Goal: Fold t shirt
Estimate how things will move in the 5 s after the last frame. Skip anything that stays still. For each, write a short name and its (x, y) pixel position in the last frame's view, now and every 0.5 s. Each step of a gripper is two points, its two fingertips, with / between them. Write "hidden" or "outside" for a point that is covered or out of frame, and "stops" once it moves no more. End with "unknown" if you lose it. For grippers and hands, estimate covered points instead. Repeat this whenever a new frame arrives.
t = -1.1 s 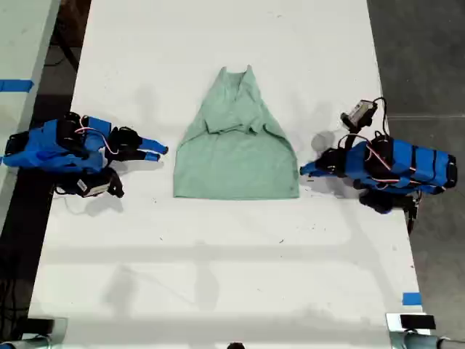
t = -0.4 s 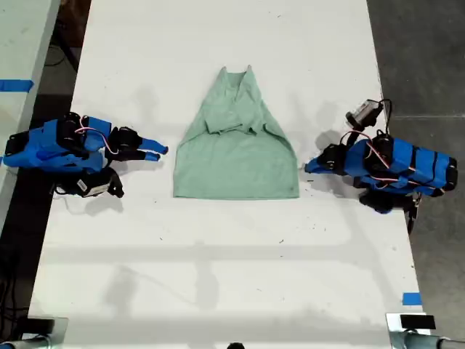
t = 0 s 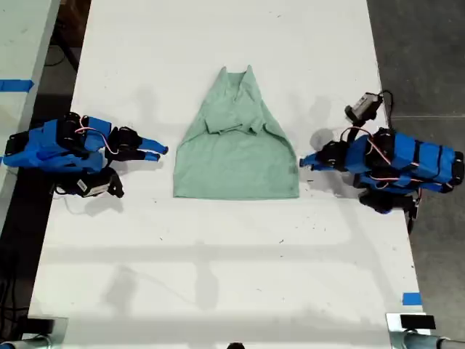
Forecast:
robot's right gripper: (310, 167)/(316, 170) (302, 166)/(313, 170) (298, 162)/(298, 163) (248, 157)/(249, 157) (240, 165)/(250, 165) (278, 154)/(279, 154) (303, 171)/(304, 171) (304, 171)/(305, 171) stops

